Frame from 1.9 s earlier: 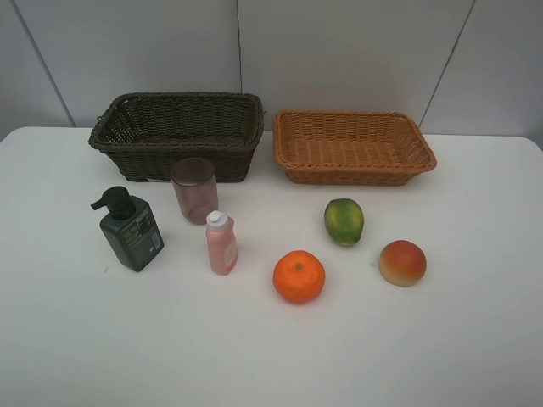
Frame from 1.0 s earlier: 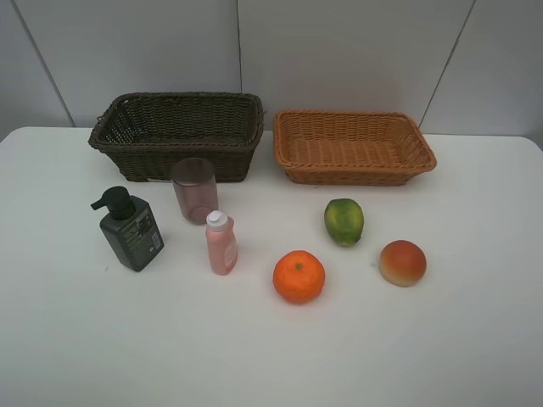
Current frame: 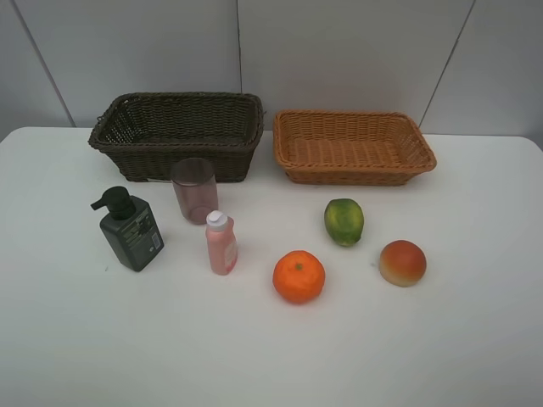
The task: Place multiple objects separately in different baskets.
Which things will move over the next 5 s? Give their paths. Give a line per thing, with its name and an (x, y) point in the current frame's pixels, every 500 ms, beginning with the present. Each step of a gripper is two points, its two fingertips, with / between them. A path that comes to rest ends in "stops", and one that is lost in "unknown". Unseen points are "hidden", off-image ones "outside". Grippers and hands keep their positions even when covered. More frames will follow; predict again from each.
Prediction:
right gripper: outside outside (525, 195)/(541, 208) (428, 190)/(459, 202) (380, 189)/(416, 196) (405, 211)/(435, 206) (404, 233)/(433, 227) (378, 247)/(406, 241) (340, 217)/(394, 205) (315, 208)/(378, 202) (314, 219)/(375, 213)

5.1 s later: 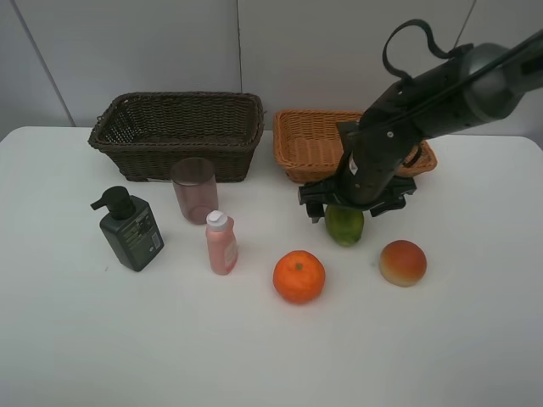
green mango: (344, 222) (344, 222) (344, 223) (349, 217) (349, 208) (325, 128) (332, 120) (343, 133) (338, 138) (329, 147) hidden
right gripper: (315, 222)/(375, 216) (318, 237)/(373, 230) (327, 238)/(367, 231) (328, 236)/(371, 227) (324, 232)/(373, 212) (302, 150)/(349, 132) (311, 135)/(350, 125) (325, 143)/(362, 139) (320, 145)/(370, 142) (325, 164)/(374, 153) (304, 252)/(328, 227)

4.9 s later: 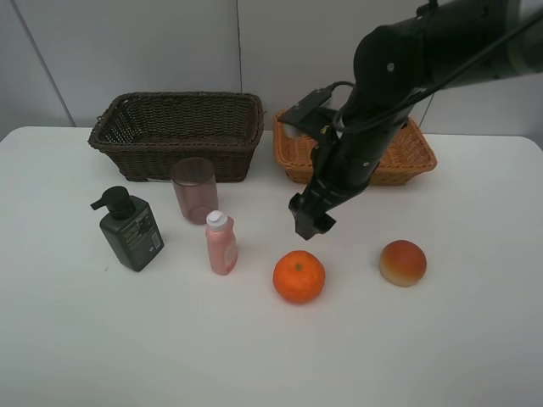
orange: (299, 276) (299, 276) (299, 276) (299, 276) (299, 276) (301, 275) (294, 237) (331, 182) (384, 128) (383, 132) (359, 134)
right gripper: (304, 238)/(333, 219) (305, 296)/(313, 255) (308, 309)/(311, 263) (309, 314)/(310, 264) (307, 308)/(308, 266) (308, 305)/(310, 265) (290, 268)/(309, 232) (317, 204)/(350, 183) (361, 135)/(405, 133) (362, 139)/(403, 139) (358, 141)/(406, 139)

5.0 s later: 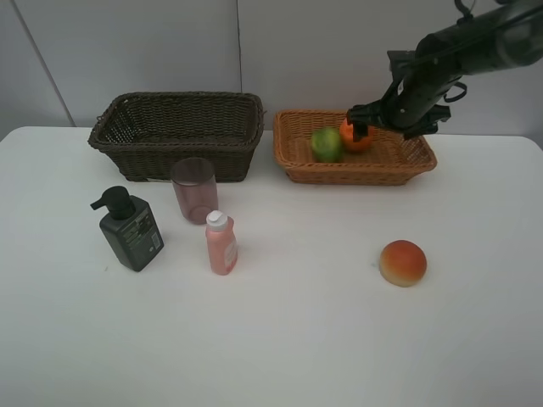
red-yellow peach: (402, 263) (402, 263) (402, 263) (402, 263) (402, 263) (403, 263) (406, 263) (406, 253) (384, 153) (384, 126) (380, 145)
right gripper: (357, 142)/(406, 139) (369, 171)/(424, 167) (393, 236)/(458, 230) (379, 239)/(444, 239) (374, 252)/(437, 251) (374, 269)/(432, 265) (383, 271)/(429, 265) (382, 261)/(429, 252) (359, 165)/(408, 150) (363, 134)/(406, 124) (357, 146)/(403, 138)

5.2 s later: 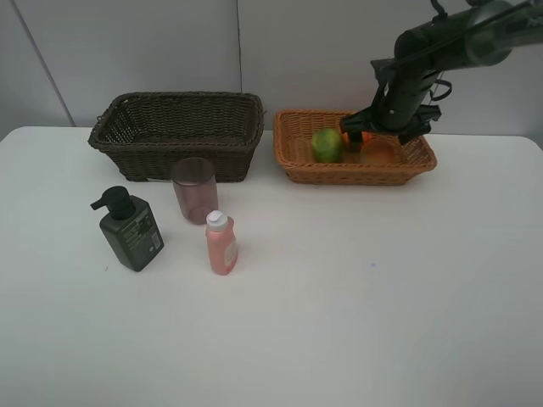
right gripper: (355, 152)/(402, 144) (354, 133)/(410, 130) (440, 142)/(519, 146) outside outside outside outside outside outside outside outside

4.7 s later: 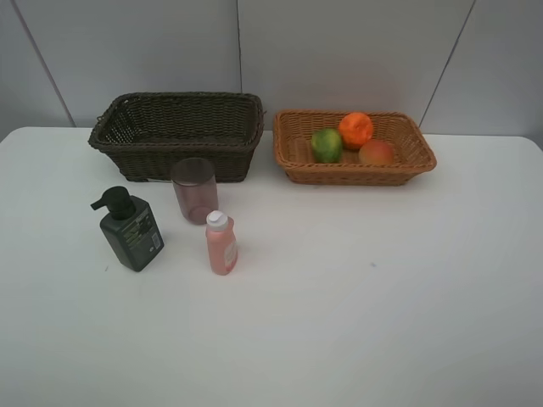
left gripper: outside outside (123, 132)/(154, 149) (151, 150)/(199, 164) (153, 161)/(203, 164) (151, 170)/(202, 167) (145, 178)/(198, 175) (150, 180)/(199, 175) (155, 182)/(202, 175) (159, 189)/(201, 180) (170, 189)/(185, 184)

